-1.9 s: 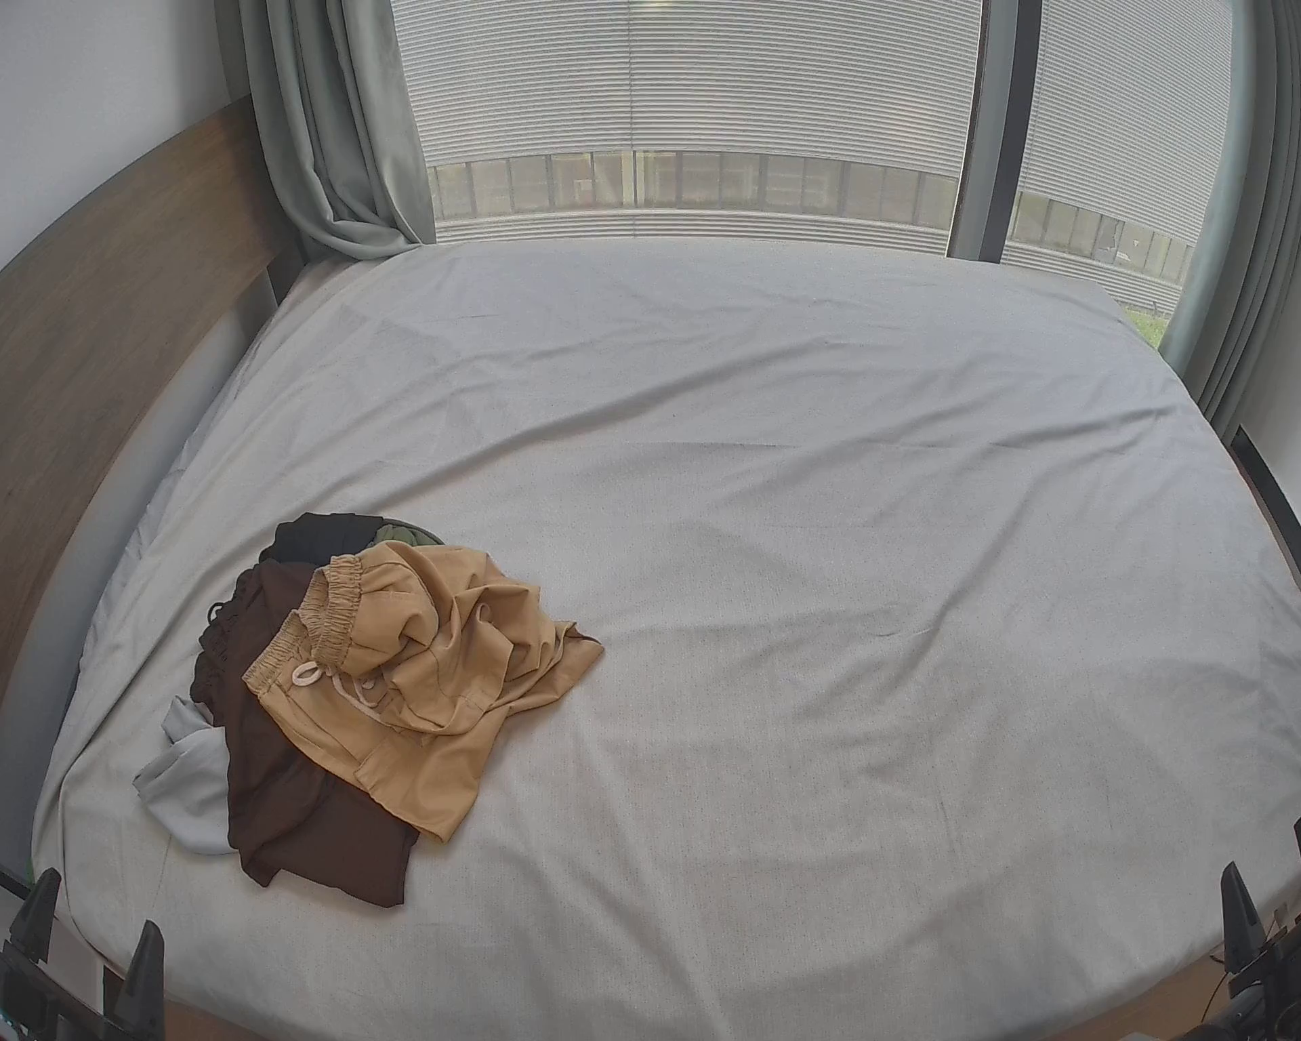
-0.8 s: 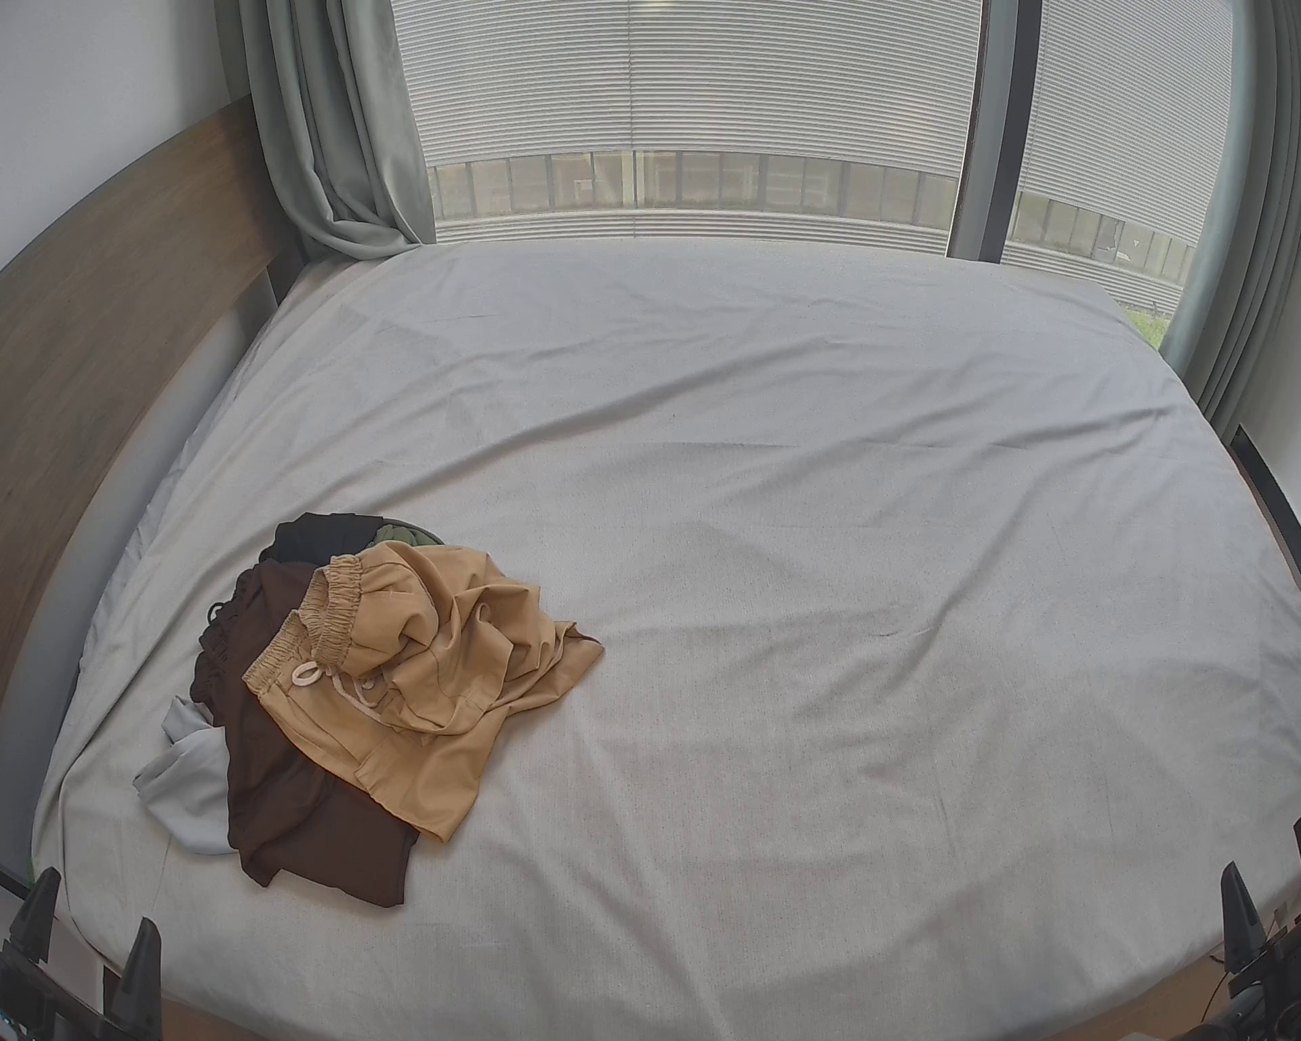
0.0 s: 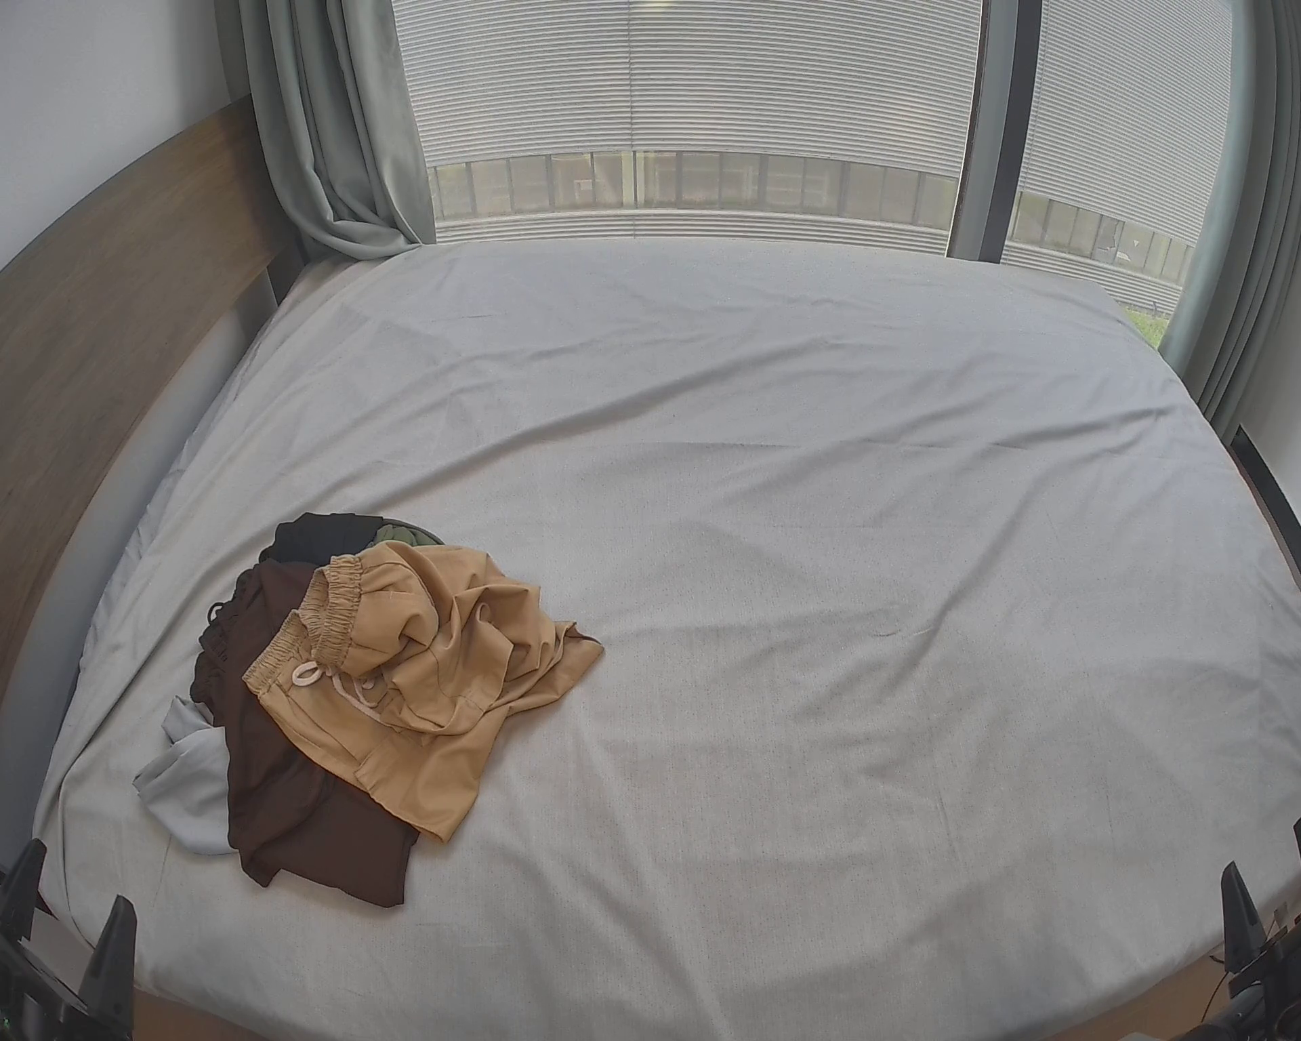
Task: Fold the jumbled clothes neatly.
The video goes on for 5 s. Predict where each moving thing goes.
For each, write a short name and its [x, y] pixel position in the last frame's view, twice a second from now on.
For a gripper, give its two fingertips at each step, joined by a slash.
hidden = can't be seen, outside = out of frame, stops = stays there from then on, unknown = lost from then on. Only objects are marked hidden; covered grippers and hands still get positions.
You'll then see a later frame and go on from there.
robot's left gripper: [40, 842]/[122, 899] [63, 810]/[131, 860] [62, 693]/[122, 717] [118, 600]/[190, 596] [177, 569]/[253, 554] [223, 563]/[298, 545] [246, 586]/[313, 568] [271, 591]/[336, 572] [279, 592]/[342, 570] [299, 591]/[361, 568] [318, 590]/[378, 569]

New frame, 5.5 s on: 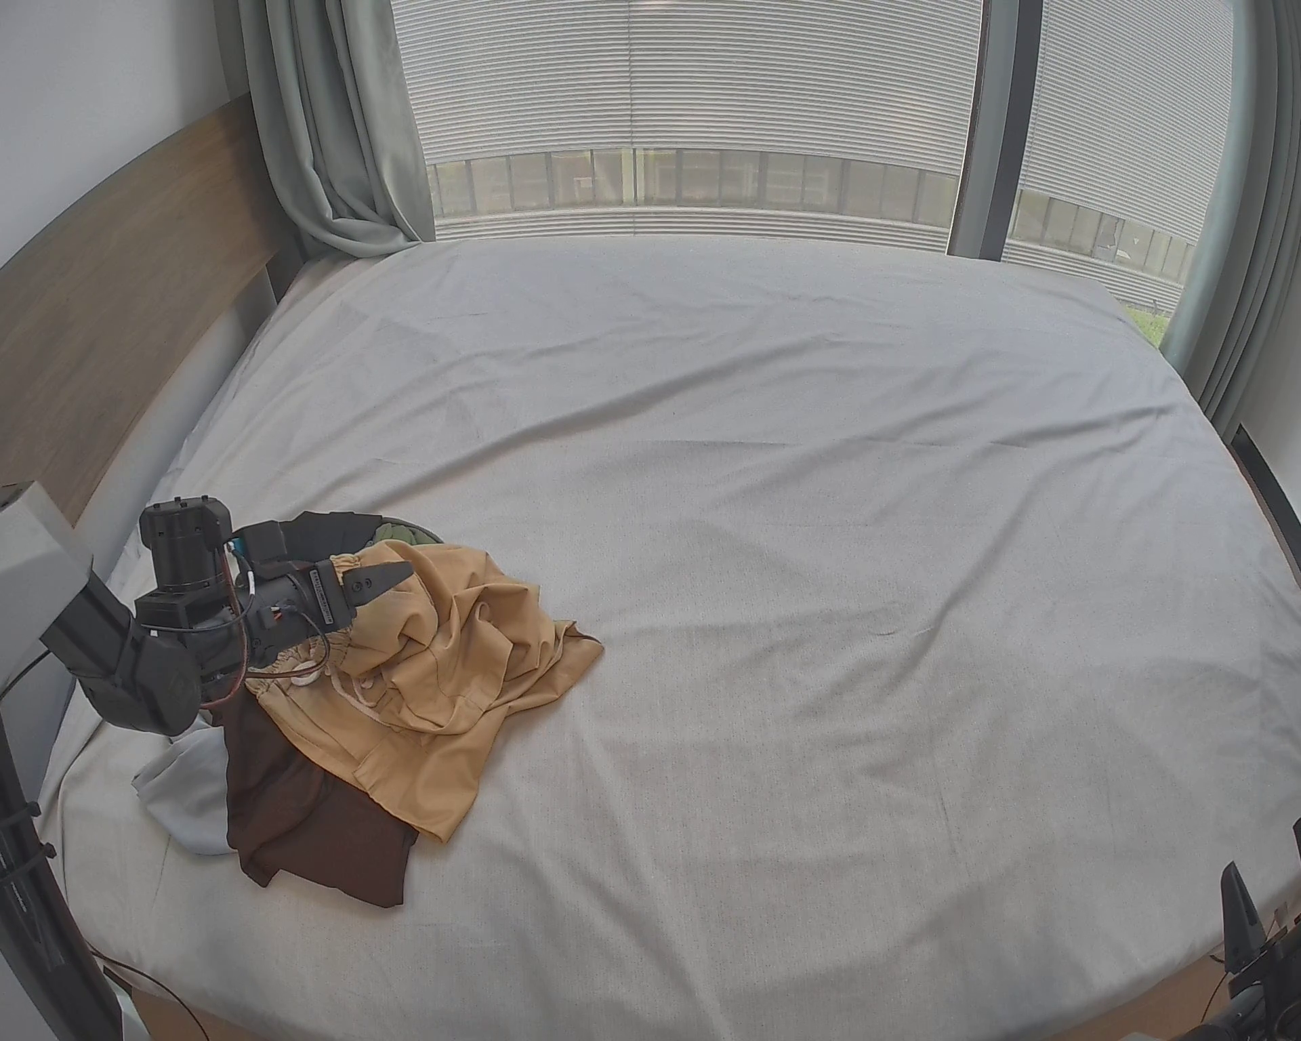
tan drawstring shorts: [417, 673] [417, 673] [418, 672] [418, 671] [420, 666] [426, 655] [443, 658] [465, 655] [531, 658] [596, 661] [626, 676]
robot's left gripper: [346, 584]/[406, 566] [377, 586]/[437, 572] [388, 580]/[442, 568] [406, 586]/[410, 585] [379, 550]/[381, 547] [369, 523]/[371, 520] [392, 493]/[393, 490] [447, 482]/[449, 477] [518, 452]/[519, 446] [606, 422]/[608, 416] [700, 442]/[702, 436]

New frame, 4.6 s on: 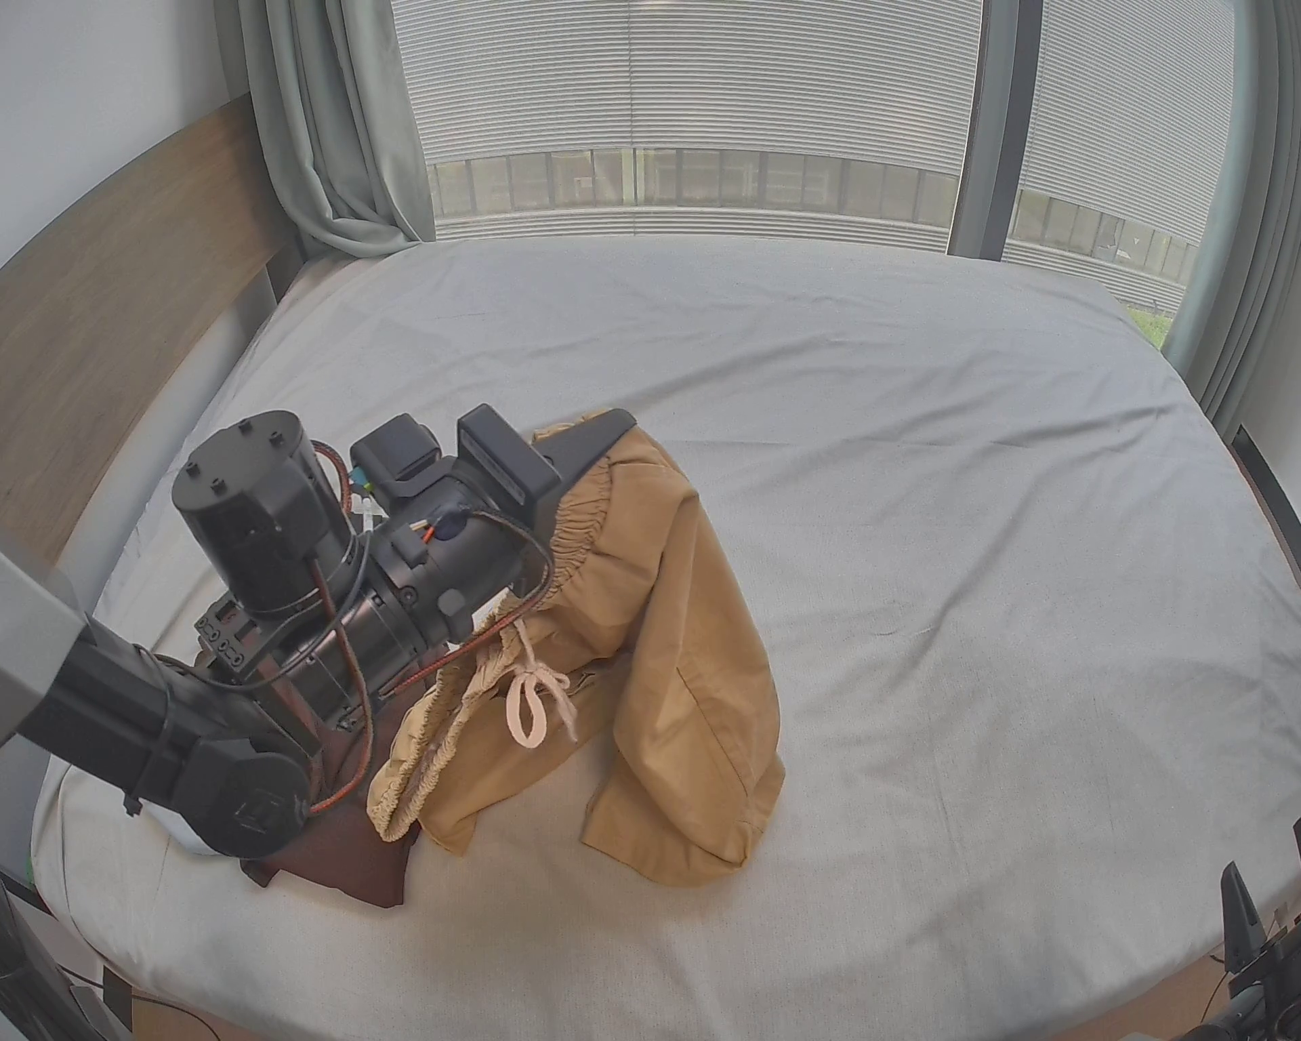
tan drawstring shorts: [604, 663] [632, 679] [705, 681] [771, 665] [830, 645] [788, 639] [688, 669] [661, 703] [662, 725] stops
robot's left gripper: [623, 422]/[625, 416] [718, 434]/[720, 428] [804, 404]/[806, 397] [888, 357]/[891, 350] [974, 289]/[977, 280] [760, 327]/[762, 320] [552, 433]/[553, 427] [478, 566]/[480, 563] [500, 620]/[503, 617] [508, 640]/[510, 637] [503, 625]/[506, 622]

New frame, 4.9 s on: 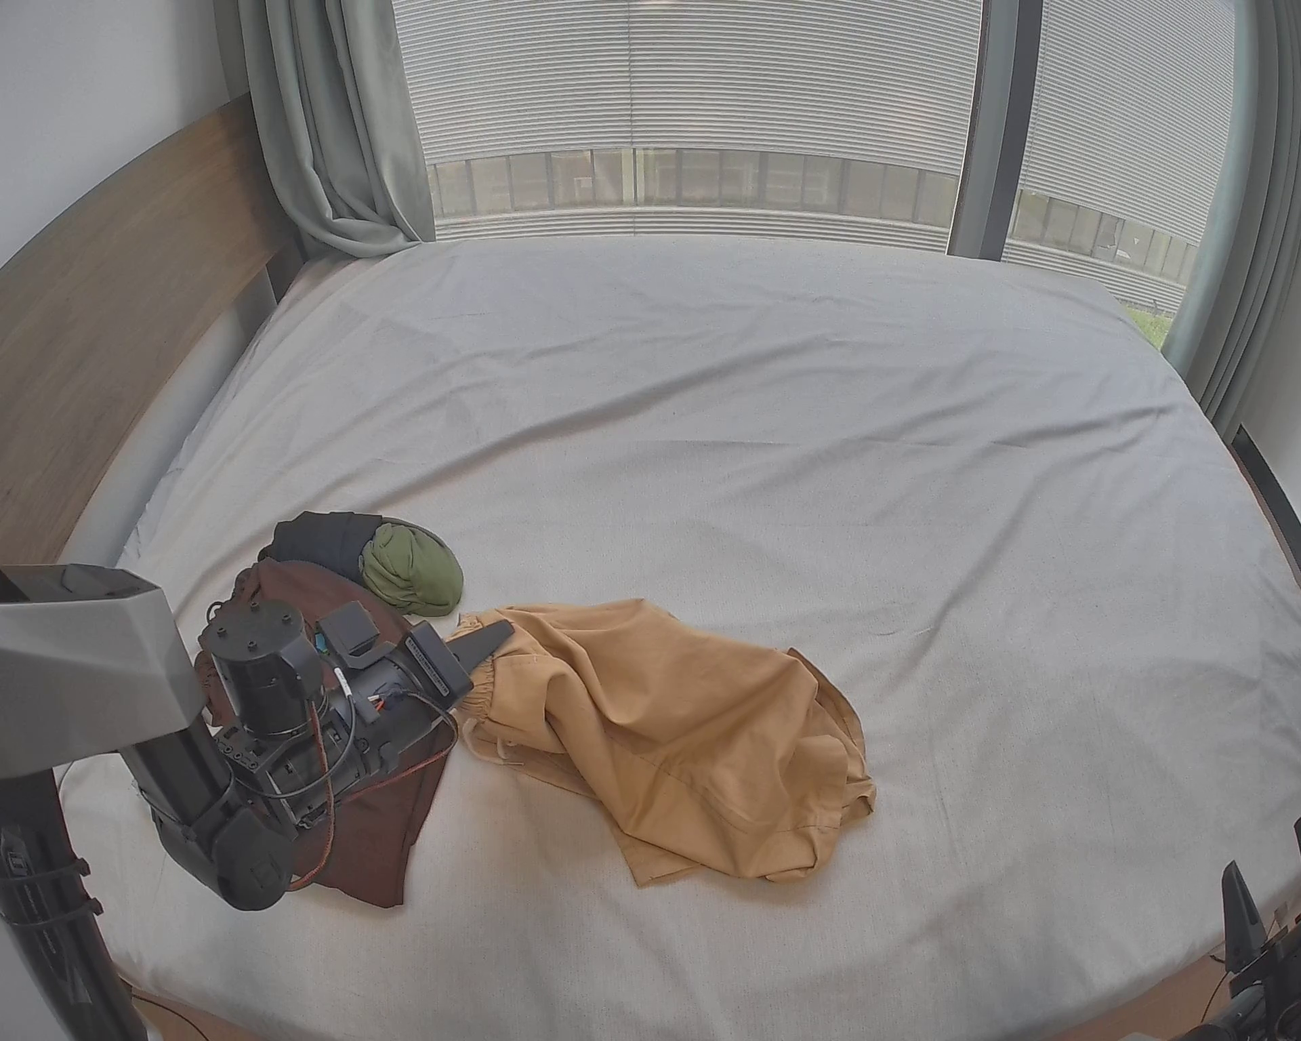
robot's right gripper: [1235, 859]/[1300, 818] outside [1246, 664]/[1247, 634] [1107, 558]/[1133, 554] [954, 664]/[1009, 652] [902, 703]/[963, 692] [865, 725]/[926, 719] [835, 763]/[896, 755] [806, 792]/[867, 790] [792, 814]/[853, 811] [778, 819]/[839, 820]

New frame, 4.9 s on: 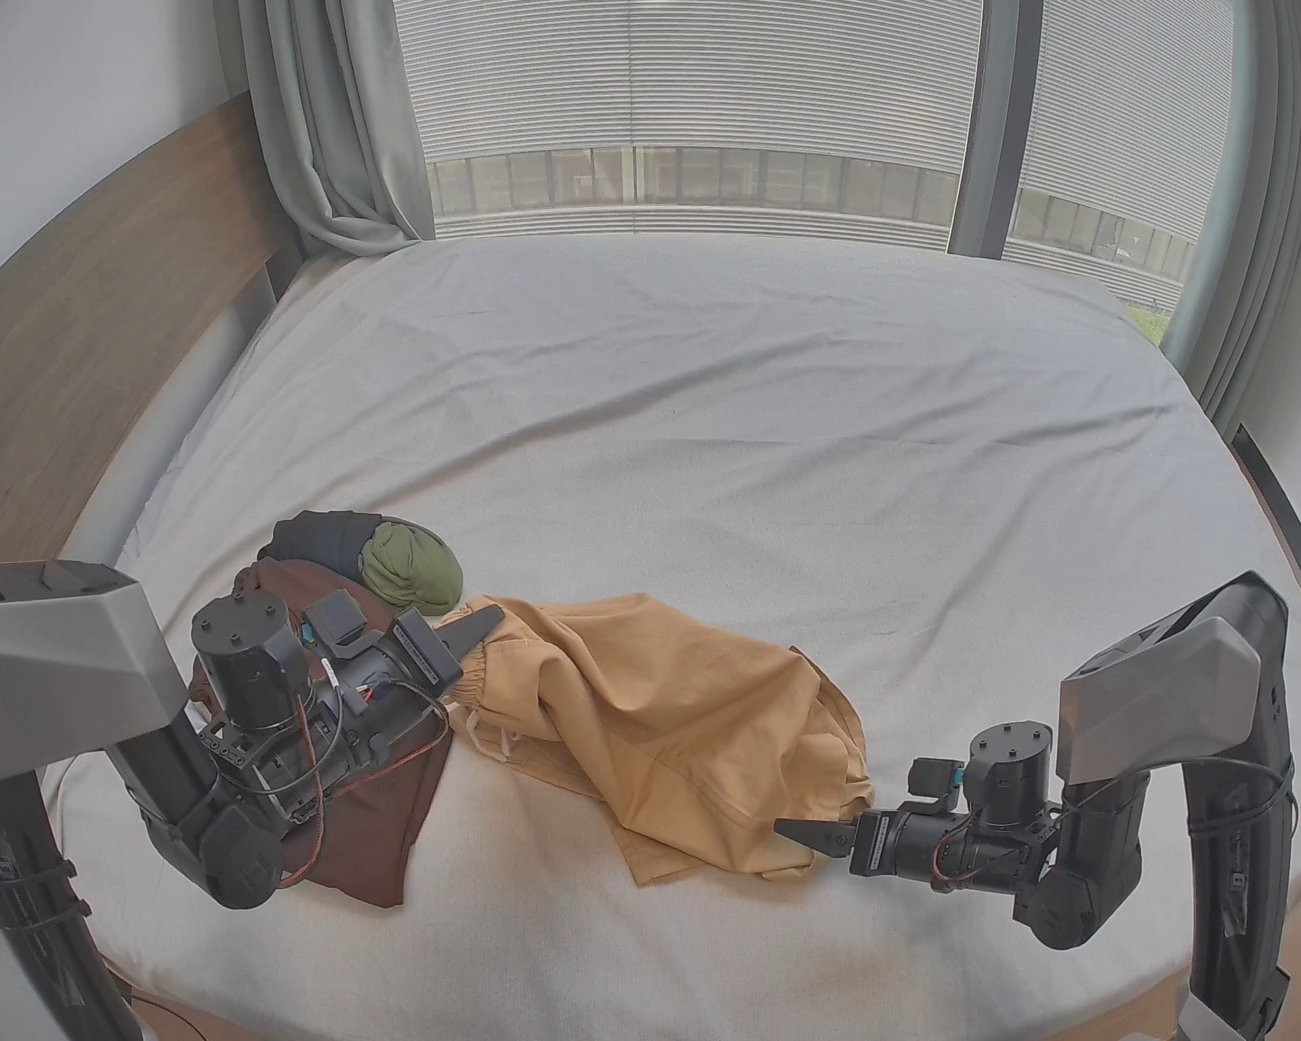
tan drawstring shorts: [663, 726] [663, 726] [664, 726] [670, 724] [669, 729] [668, 731] [668, 731] [667, 732] [667, 727] [674, 718] [690, 707]
robot's right gripper: [780, 819]/[841, 819] [786, 820]/[825, 821] [819, 803]/[822, 804] [864, 758]/[866, 758] [848, 785]/[852, 785] [789, 817]/[830, 815] [767, 817]/[810, 812] [781, 817]/[792, 816] [812, 782]/[814, 781] [862, 698]/[864, 698] [902, 627]/[903, 627]

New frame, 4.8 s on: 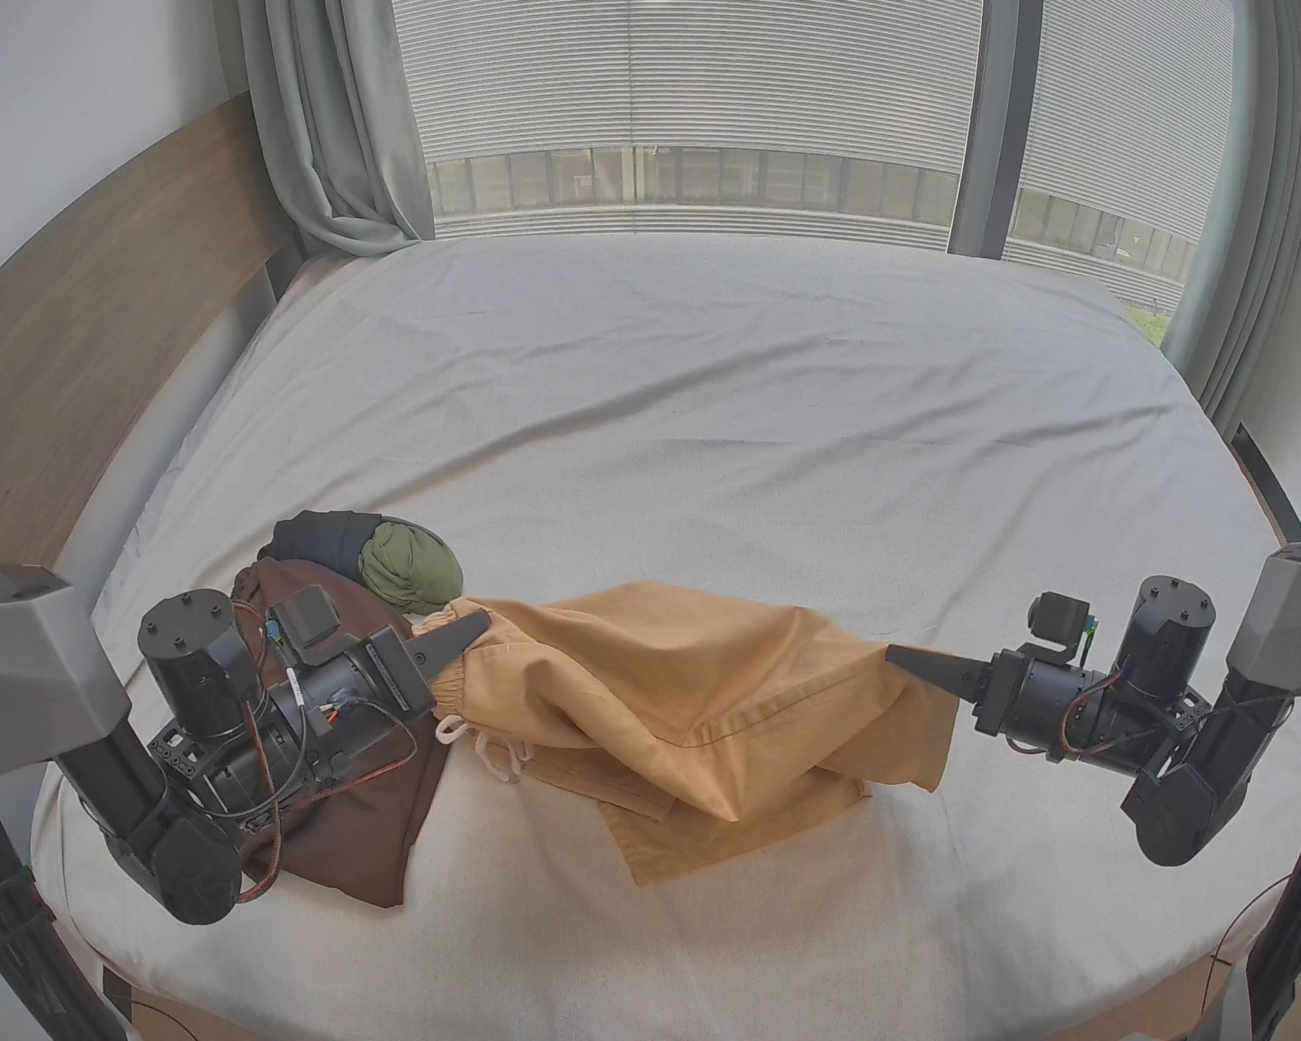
tan drawstring shorts: [685, 712] [697, 699] [708, 687] [720, 675] [720, 666] [720, 656] [720, 647] [711, 637] [703, 628] stops
robot's left gripper: [480, 618]/[484, 616] [470, 603]/[473, 601] [466, 598]/[469, 597] [463, 604]/[466, 603] [450, 594]/[453, 592] [437, 583]/[440, 582] [429, 563]/[432, 561] [416, 546]/[419, 544] [409, 510]/[412, 508] [432, 475]/[435, 473] [452, 460]/[455, 458]
robot's right gripper: [891, 649]/[893, 649] [914, 608]/[915, 609] [937, 576]/[938, 577] [977, 533]/[977, 534] [997, 513]/[998, 514] [1013, 500]/[1013, 501] [1027, 492]/[1028, 493] [1028, 495]/[1029, 496] [997, 466]/[998, 467] [971, 451]/[972, 452] [958, 458]/[959, 459]

